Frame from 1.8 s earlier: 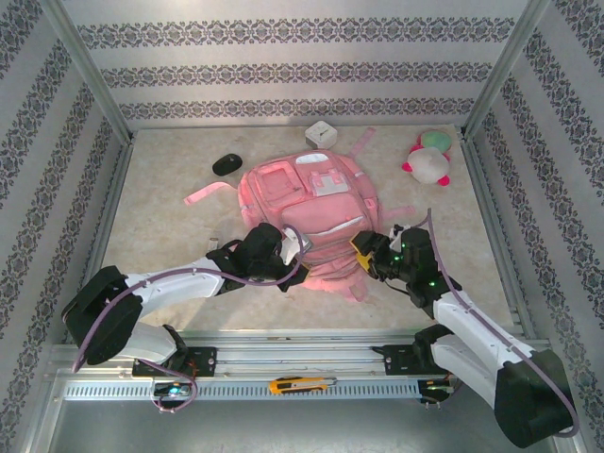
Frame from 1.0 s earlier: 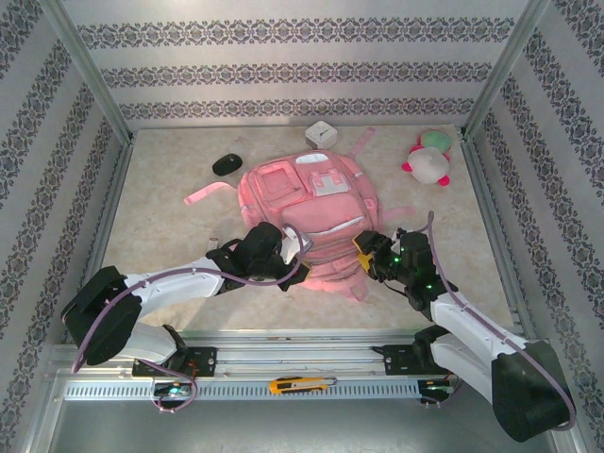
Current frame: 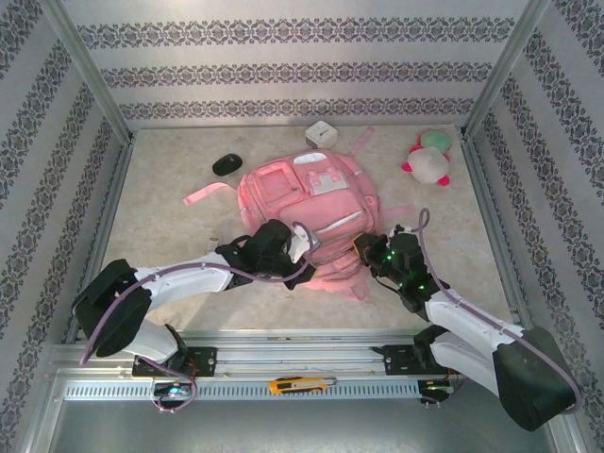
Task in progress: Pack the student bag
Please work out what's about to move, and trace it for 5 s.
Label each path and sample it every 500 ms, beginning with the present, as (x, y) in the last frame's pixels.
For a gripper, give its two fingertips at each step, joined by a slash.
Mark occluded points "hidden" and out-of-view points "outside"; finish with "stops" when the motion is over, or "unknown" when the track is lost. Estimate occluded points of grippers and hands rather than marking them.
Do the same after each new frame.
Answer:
robot's left gripper: (316, 271)/(316, 271) (327, 272)/(328, 273) (313, 245)/(323, 271) (298, 246)/(302, 270) (307, 252)/(308, 258) (308, 255)/(308, 256) (311, 258)/(311, 258) (310, 260)/(310, 260) (310, 260)/(310, 260) (307, 253)/(307, 253) (287, 246)/(292, 260)
robot's right gripper: (353, 239)/(353, 239) (347, 236)/(347, 236) (342, 238)/(342, 238) (345, 241)/(345, 241) (345, 240)/(345, 240) (335, 250)/(342, 253) (333, 260)/(344, 259) (320, 264)/(332, 261) (325, 262)/(328, 261) (340, 252)/(340, 252) (336, 263)/(336, 263)

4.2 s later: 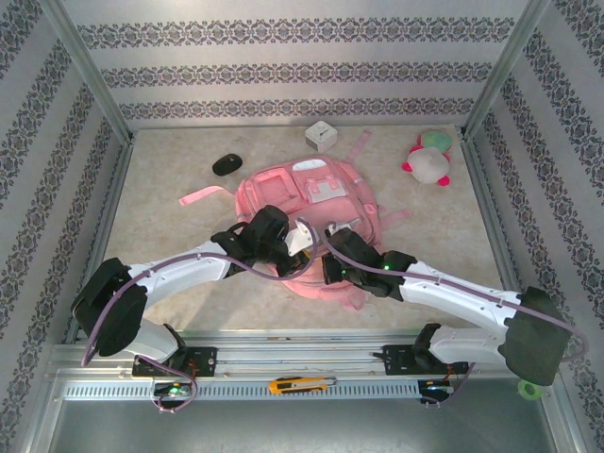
pink backpack: (310, 223) (307, 223) (303, 224) (300, 226) (295, 229) (292, 230) (292, 232) (296, 238) stops
robot's left gripper: (310, 259)/(310, 259) (297, 249)/(298, 249) (302, 250)/(307, 268) (317, 251)/(319, 258) (295, 252)/(295, 252) (311, 240)/(315, 264) (323, 255)/(323, 259) (315, 263)/(315, 263) (308, 263)/(308, 264) (317, 256)/(319, 269) (290, 231)/(298, 256)
robot's right gripper: (328, 260)/(329, 259) (345, 249)/(345, 249) (335, 264)/(335, 264) (336, 261)/(336, 261) (340, 259)/(340, 259) (334, 264)/(334, 264) (335, 261)/(335, 261) (351, 247)/(351, 247) (348, 236)/(348, 236) (357, 229)/(366, 230) (346, 256)/(356, 254)

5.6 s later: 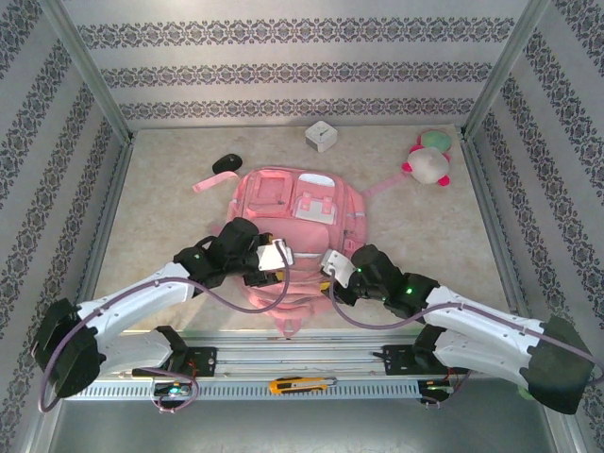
robot's left gripper: (276, 247)/(280, 272) (284, 255)/(286, 265) (287, 256)/(287, 256) (288, 254)/(288, 254) (288, 254)/(288, 254) (288, 243)/(288, 243) (291, 243)/(291, 243) (295, 242)/(295, 242) (294, 241)/(294, 241) (292, 242)/(292, 242) (309, 250)/(318, 261)
robot's right gripper: (322, 284)/(329, 272) (320, 277)/(326, 264) (339, 257)/(349, 245) (336, 244)/(343, 231) (333, 248)/(333, 242) (333, 249)/(333, 249) (330, 253)/(330, 253) (316, 260)/(321, 259) (332, 236)/(342, 242) (328, 233)/(331, 235) (326, 236)/(326, 236)

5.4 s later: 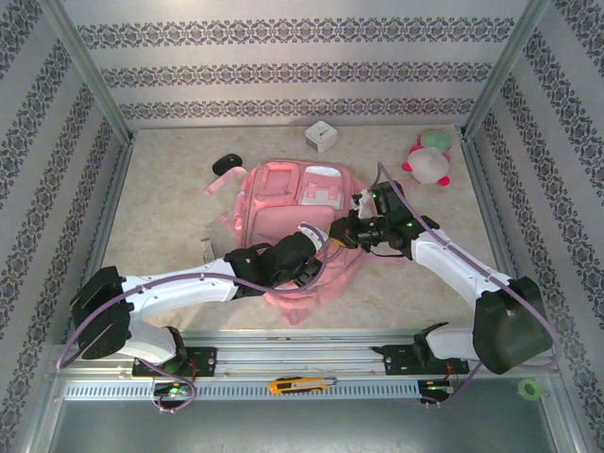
pink backpack: (301, 231) (301, 230) (303, 231) (303, 231) (304, 231) (305, 230) (311, 231) (317, 230) stops
robot's left gripper: (308, 254)/(320, 264) (320, 258)/(321, 259) (295, 254)/(295, 254) (309, 252)/(320, 259) (320, 252)/(329, 257) (330, 254)/(330, 254) (290, 252)/(290, 252) (270, 247)/(270, 247) (275, 249)/(275, 249) (261, 236)/(264, 237) (206, 239)/(225, 233)
robot's right gripper: (325, 236)/(326, 236) (326, 234)/(326, 234) (334, 232)/(334, 232) (331, 233)/(331, 233) (332, 232)/(332, 232) (336, 230)/(336, 230) (344, 230)/(344, 230) (342, 227)/(357, 225) (302, 253)/(307, 238) (304, 241)/(304, 241) (305, 240)/(305, 239)

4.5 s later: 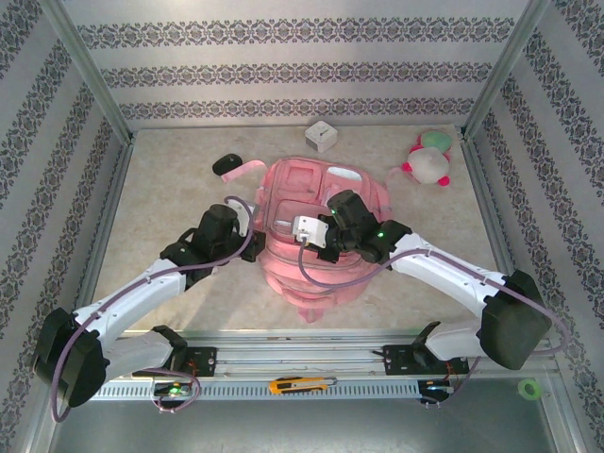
small white remote control: (210, 257) (210, 257) (209, 248) (209, 240) (241, 231) (277, 227) (287, 232) (297, 234) (306, 226) hidden hidden
robot's left gripper: (261, 235)/(264, 236) (205, 239)/(224, 233) (197, 261)/(214, 253) (204, 257)/(210, 254) (228, 230)/(231, 228) (283, 229)/(285, 227) (295, 235)/(297, 233) (294, 242)/(296, 240) (304, 229)/(306, 226) (291, 225)/(296, 217) (233, 222)/(242, 213)
robot's right gripper: (304, 241)/(304, 241) (305, 239)/(305, 239) (306, 233)/(306, 232) (306, 230)/(306, 229) (303, 224)/(303, 223) (303, 217)/(303, 217) (303, 208)/(304, 208) (302, 205)/(302, 204) (300, 203)/(301, 202) (299, 204)/(299, 204) (293, 229)/(299, 221)

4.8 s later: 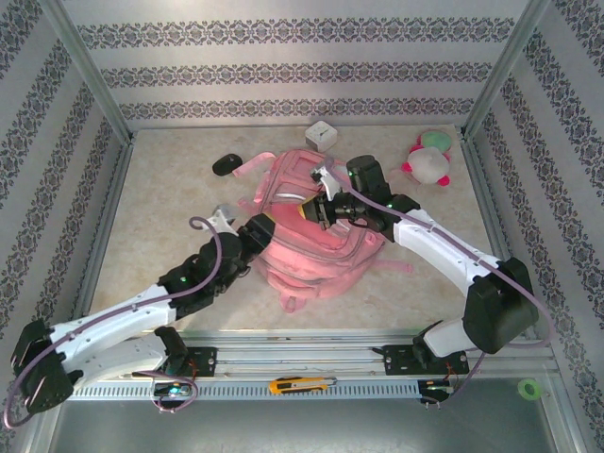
robot's left gripper: (264, 225)/(271, 217) (238, 222)/(250, 215) (262, 229)/(270, 227) (255, 231)/(269, 233) (253, 232)/(259, 252) (253, 234)/(255, 257) (260, 236)/(261, 248) (261, 241)/(261, 241) (262, 244)/(262, 244) (276, 262)/(277, 264) (272, 234)/(284, 252)
robot's right gripper: (298, 209)/(298, 208) (313, 228)/(325, 222) (336, 246)/(347, 247) (338, 226)/(354, 227) (347, 240)/(362, 243) (342, 241)/(356, 246) (343, 248)/(356, 254) (314, 260)/(329, 249) (297, 257)/(301, 250) (296, 250)/(301, 241) (336, 227)/(352, 222)

